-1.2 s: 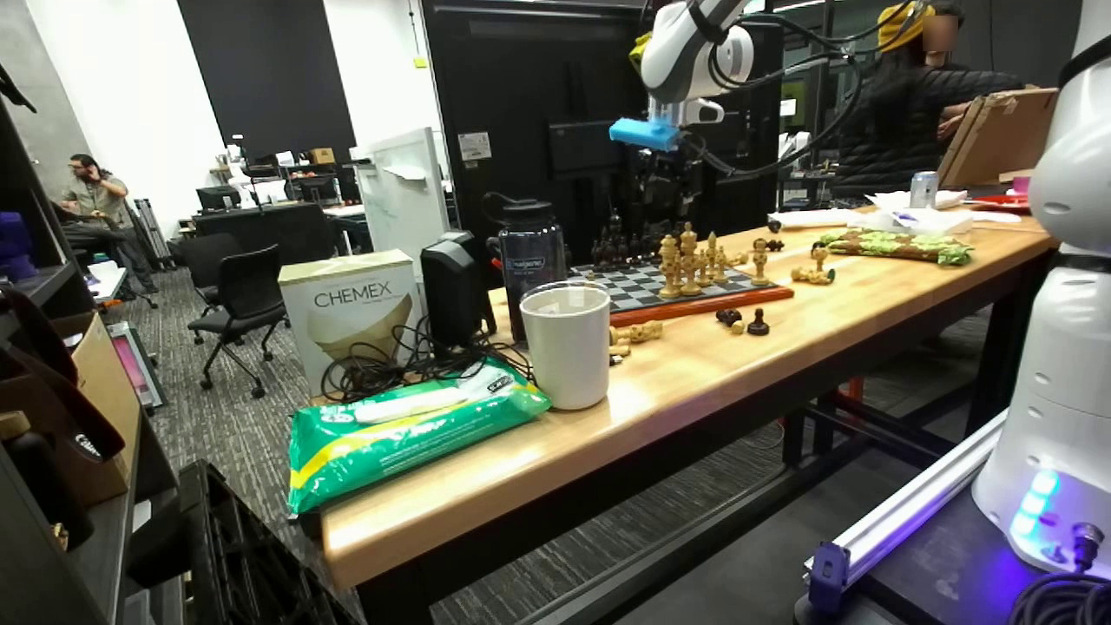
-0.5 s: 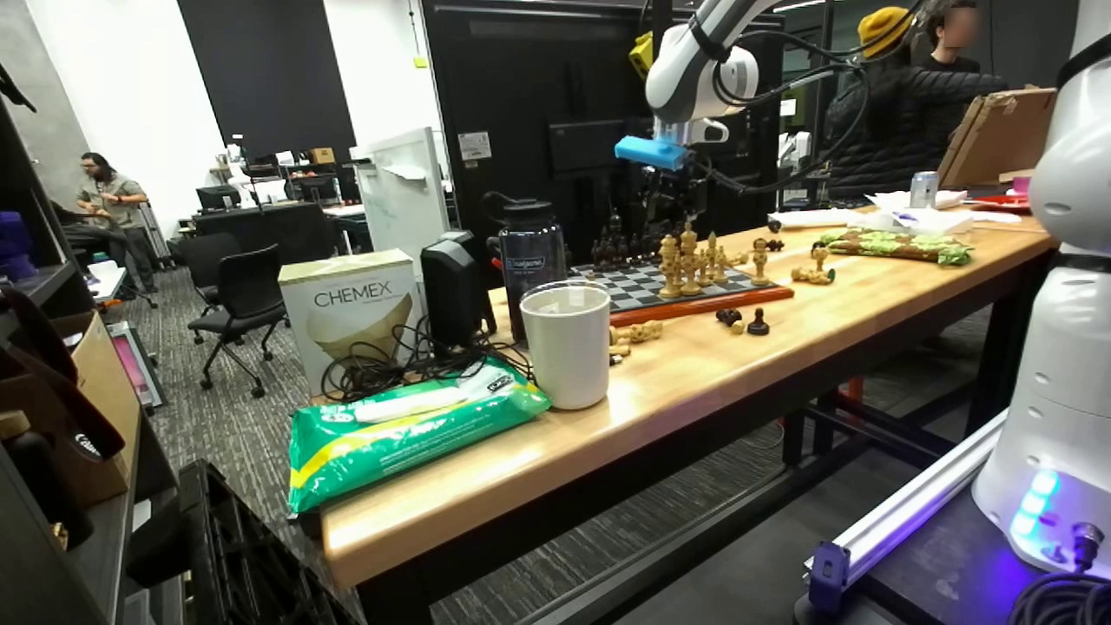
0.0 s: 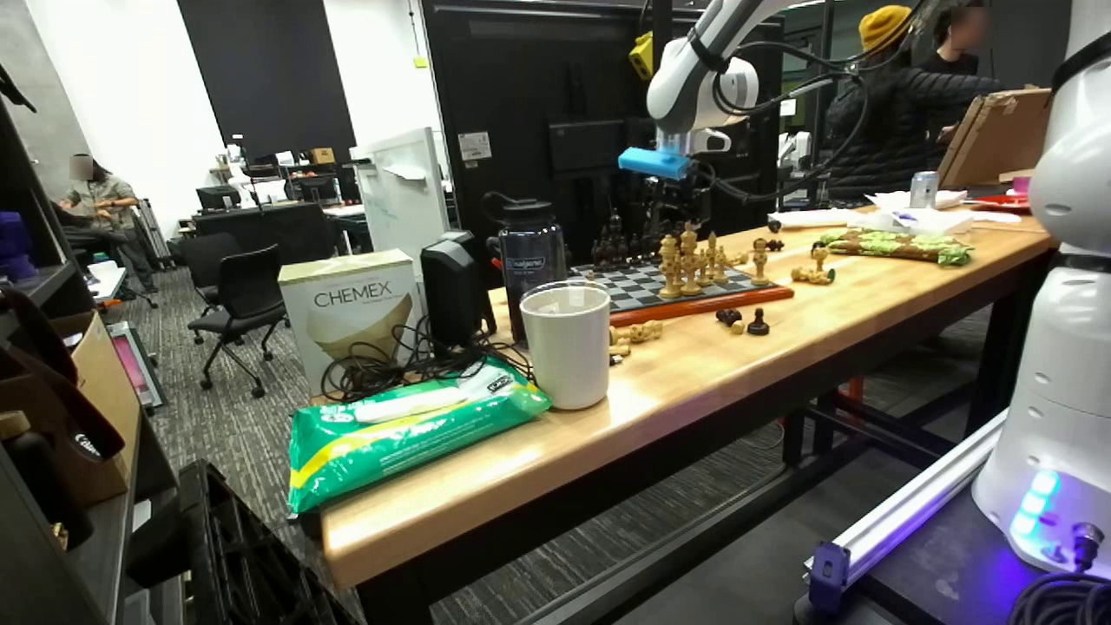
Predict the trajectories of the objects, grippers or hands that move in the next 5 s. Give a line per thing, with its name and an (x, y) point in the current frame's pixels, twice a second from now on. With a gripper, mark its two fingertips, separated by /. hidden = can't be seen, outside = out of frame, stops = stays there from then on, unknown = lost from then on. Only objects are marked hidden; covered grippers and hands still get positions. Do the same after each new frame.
light wooden chess pawn: (667, 257) (667, 257) (667, 257) (667, 257) (670, 246) (689, 217) (720, 205) (732, 223) (743, 241) (741, 250) (741, 258)
gripper: (689, 241)/(655, 230) (690, 251)/(659, 242) (678, 251)/(666, 247) (674, 248)/(669, 246) (673, 234)/(669, 232) (694, 201)/(690, 199) (727, 191)/(722, 189) (744, 210)/(739, 209) (747, 227)/(742, 226) (746, 238)/(741, 236) (745, 246)/(740, 244)

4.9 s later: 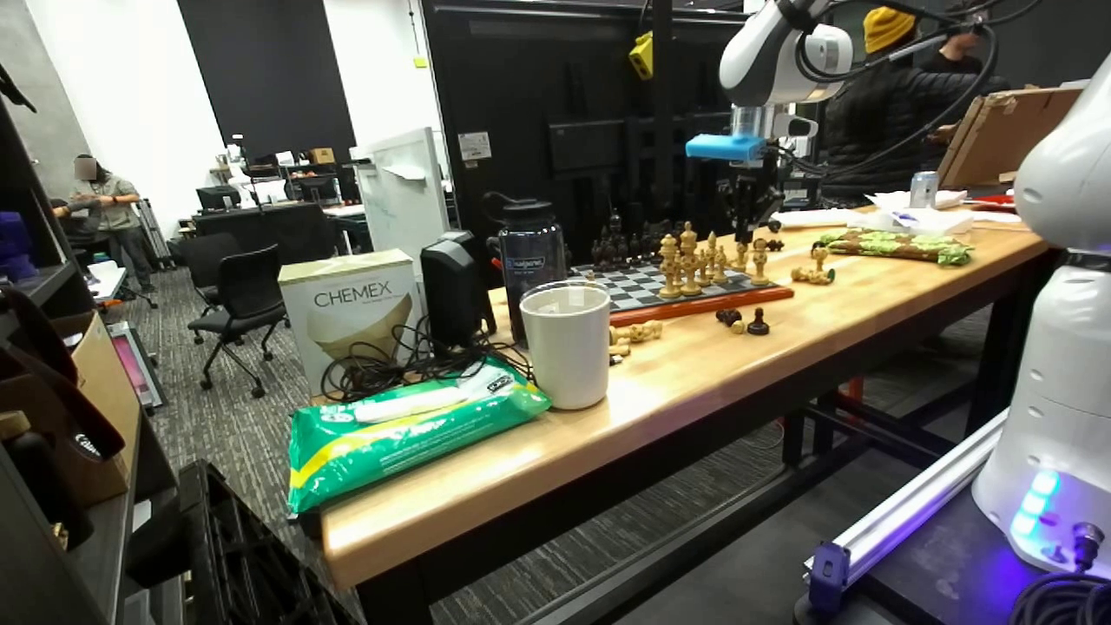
gripper: (745, 244)/(740, 243) (746, 249)/(741, 248) (748, 249)/(737, 246) (757, 246)/(727, 238) (753, 226)/(717, 214) (749, 208)/(711, 196) (767, 193)/(718, 187) (794, 182)/(734, 186) (818, 170)/(760, 176) (822, 168)/(766, 174) (830, 163)/(781, 172)

